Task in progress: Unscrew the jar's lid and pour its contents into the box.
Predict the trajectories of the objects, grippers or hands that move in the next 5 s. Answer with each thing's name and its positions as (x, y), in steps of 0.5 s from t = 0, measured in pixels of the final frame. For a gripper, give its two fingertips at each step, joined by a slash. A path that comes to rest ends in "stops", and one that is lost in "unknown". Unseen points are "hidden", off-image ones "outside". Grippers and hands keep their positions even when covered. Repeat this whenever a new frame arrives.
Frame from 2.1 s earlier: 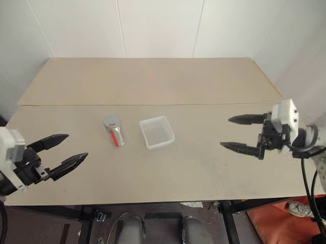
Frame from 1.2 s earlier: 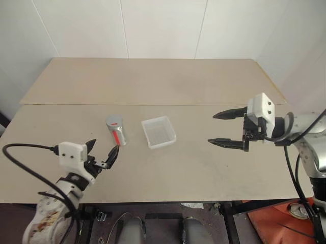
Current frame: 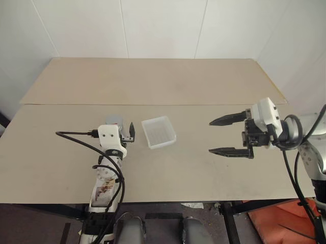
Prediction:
silver jar with red stripe: (116, 133) (121, 133) (123, 131) (133, 132) (146, 130) (147, 131) (150, 137) (148, 140) (145, 132) (145, 132) (140, 133)
gray lid with red mark: (113, 122) (119, 121) (120, 118) (129, 118) (144, 116) (146, 117) (147, 123) (145, 126) (143, 118) (143, 119) (138, 119)
left gripper: (108, 123)/(132, 122) (113, 122)/(128, 121) (125, 119)/(135, 124) (145, 120)/(148, 132) (160, 120)/(160, 132) (160, 122)/(161, 134) (162, 131)/(161, 143) (160, 137)/(156, 149) (159, 122)/(158, 136) (158, 121)/(157, 136) (154, 122)/(153, 136)
right gripper: (209, 124)/(208, 150) (210, 125)/(209, 152) (192, 115)/(187, 142) (165, 103)/(157, 127) (144, 100)/(136, 123) (139, 106)/(133, 125) (136, 113)/(137, 136) (131, 115)/(142, 150) (154, 103)/(151, 130) (138, 102)/(129, 127) (143, 100)/(131, 123)

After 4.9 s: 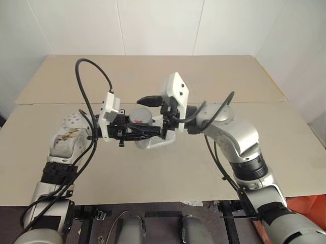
silver jar with red stripe: (142, 132) (132, 136) (138, 133) (144, 131) (142, 131) (138, 131) (134, 133) (138, 131) (144, 130) (141, 130) (138, 130)
gray lid with red mark: (141, 118) (129, 123) (135, 119) (142, 118) (141, 118) (136, 118) (132, 120) (135, 117) (141, 116) (139, 116) (136, 116)
left gripper: (155, 121)/(155, 135) (147, 126)/(147, 140) (152, 122)/(153, 136) (157, 121)/(158, 134) (155, 121)/(155, 135) (151, 121)/(151, 134) (148, 123)/(149, 137) (151, 119)/(152, 132) (156, 119)/(157, 132) (154, 120)/(155, 133) (150, 120)/(151, 133)
right gripper: (137, 102)/(125, 126) (167, 92)/(155, 111) (159, 97)/(149, 121) (140, 95)/(128, 121) (133, 98)/(122, 125) (138, 100)/(126, 125) (159, 96)/(148, 117) (157, 98)/(148, 123) (139, 97)/(128, 123) (137, 98)/(125, 123) (140, 100)/(130, 125)

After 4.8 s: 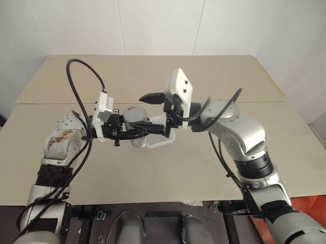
silver jar with red stripe: (137, 130) (138, 130) (140, 131) (143, 131) (142, 130) (142, 130) (134, 129) (129, 119) (139, 108) (154, 98) (144, 88)
gray lid with red mark: (135, 115) (136, 116) (138, 117) (141, 117) (140, 117) (140, 116) (185, 111) (203, 135) (206, 141) stops
left gripper: (150, 119)/(151, 133) (151, 120)/(152, 133) (153, 120)/(153, 134) (156, 120)/(155, 134) (155, 120)/(156, 134) (155, 119)/(156, 133) (147, 119)/(148, 132) (138, 111)/(143, 120) (148, 105)/(153, 109) (163, 101)/(168, 99) (150, 89)/(154, 83)
right gripper: (139, 100)/(128, 125) (142, 101)/(132, 126) (145, 102)/(136, 127) (142, 104)/(132, 130) (138, 105)/(130, 126) (135, 105)/(128, 123) (183, 102)/(174, 114) (202, 127)/(192, 136) (200, 127)/(191, 139) (197, 120)/(187, 134) (196, 118)/(186, 133)

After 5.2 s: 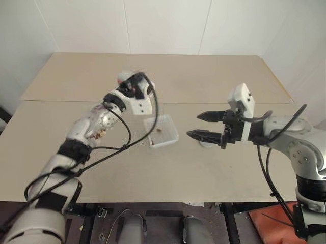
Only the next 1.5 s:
silver jar with red stripe: (135, 84) (125, 112) (125, 122) (123, 122)
left gripper: (139, 81)/(144, 73) (122, 103)/(136, 107) (118, 120)/(133, 127) (110, 131)/(126, 143)

